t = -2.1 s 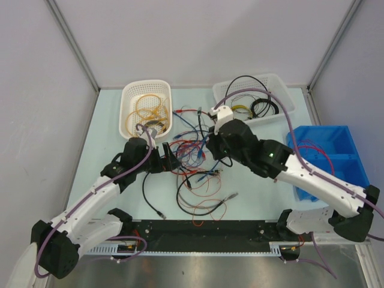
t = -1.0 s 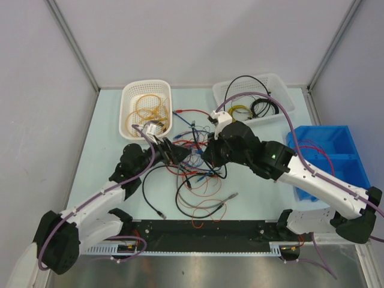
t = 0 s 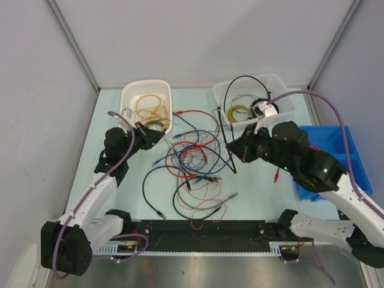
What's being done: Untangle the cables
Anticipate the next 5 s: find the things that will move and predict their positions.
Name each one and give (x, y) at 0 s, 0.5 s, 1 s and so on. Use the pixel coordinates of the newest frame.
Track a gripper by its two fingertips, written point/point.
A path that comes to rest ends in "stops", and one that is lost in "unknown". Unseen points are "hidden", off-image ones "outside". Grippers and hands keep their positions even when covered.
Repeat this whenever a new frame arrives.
thick black cable with teal-banded plugs: (220, 150) (214, 150) (217, 151) (231, 153) (226, 166) (225, 180) (219, 202) (216, 206) (216, 206) (215, 205) (222, 173)
red network cable: (193, 144) (193, 145) (197, 149) (203, 155) stops
blue network cable: (203, 154) (202, 154) (202, 159) (202, 169) stops
blue network cable: (211, 157) (210, 158) (217, 159) (229, 159) stops
grey network cable: (196, 192) (196, 193) (192, 201) (186, 213) (182, 215) stops
short black cable: (191, 199) (189, 200) (183, 199) (173, 196) stops
thin orange wire: (203, 203) (203, 204) (195, 211) (181, 223) (179, 224) stops
tangle of thin red and grey wires: (194, 157) (195, 157) (201, 162) (211, 170) stops
robot's left gripper: (164, 133)/(164, 133) (173, 141)/(173, 141) (183, 121)/(183, 121) (183, 134)/(183, 134) (177, 135)/(185, 132) (173, 126)/(184, 126) (180, 135)/(190, 136) (168, 155)/(182, 153) (163, 162)/(178, 160) stops
robot's right gripper: (227, 145)/(227, 145) (228, 141)/(228, 141) (204, 171)/(204, 171) (249, 150)/(249, 150) (219, 144)/(219, 144) (223, 142)/(223, 142) (212, 160)/(217, 157) (189, 215)/(198, 205) (181, 227)/(188, 219) (182, 224)/(182, 224) (192, 159)/(192, 159)

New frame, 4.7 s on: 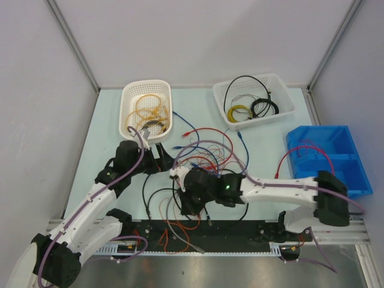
thick black cable with teal-banded plugs: (214, 203) (229, 149) (235, 118) (230, 121) (225, 125) (215, 123) (210, 129) (214, 127) (219, 111) (231, 87) (251, 54)
blue network cable: (202, 170) (202, 170) (202, 169) (202, 169) (202, 169) (201, 169) (200, 168) (199, 167) (197, 166) stops
thin orange wire: (178, 225) (178, 225) (178, 224) (178, 224) (178, 224) (178, 224) (176, 223) (174, 223) (172, 224) stops
robot's left gripper: (161, 165)/(176, 162) (163, 163)/(178, 160) (181, 156)/(191, 159) (209, 144)/(218, 164) (231, 140)/(236, 152) (226, 127)/(226, 127) (220, 108)/(220, 108) (219, 111)/(219, 111) (199, 113)/(211, 113) (184, 134)/(195, 135) (183, 133)/(193, 137)
robot's right gripper: (182, 212)/(182, 212) (221, 123)/(221, 123) (236, 78)/(236, 78) (223, 79)/(223, 79) (217, 87)/(217, 87) (224, 113)/(236, 109) (213, 160)/(225, 148) (215, 147)/(226, 141) (226, 137)/(226, 137) (259, 74)/(259, 74) (261, 55)/(261, 55)

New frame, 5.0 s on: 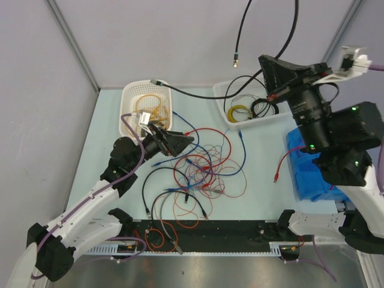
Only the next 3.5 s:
thick black cable with teal-banded plugs: (251, 54) (282, 60) (266, 72) (251, 91) (243, 99) (244, 99) (249, 96) (252, 94)
robot's left gripper: (183, 133)/(193, 137) (176, 152)/(188, 152) (171, 164)/(184, 164) (172, 167)/(186, 166) (172, 165)/(185, 164) (167, 158)/(182, 158) (162, 158)/(178, 158) (153, 153)/(172, 150)
robot's right gripper: (261, 55)/(261, 55) (290, 51)/(290, 51) (281, 60)/(281, 60) (266, 85)/(266, 85) (243, 88)/(260, 96) (258, 81)/(275, 88) (233, 97)/(245, 99) (209, 145)/(225, 142)

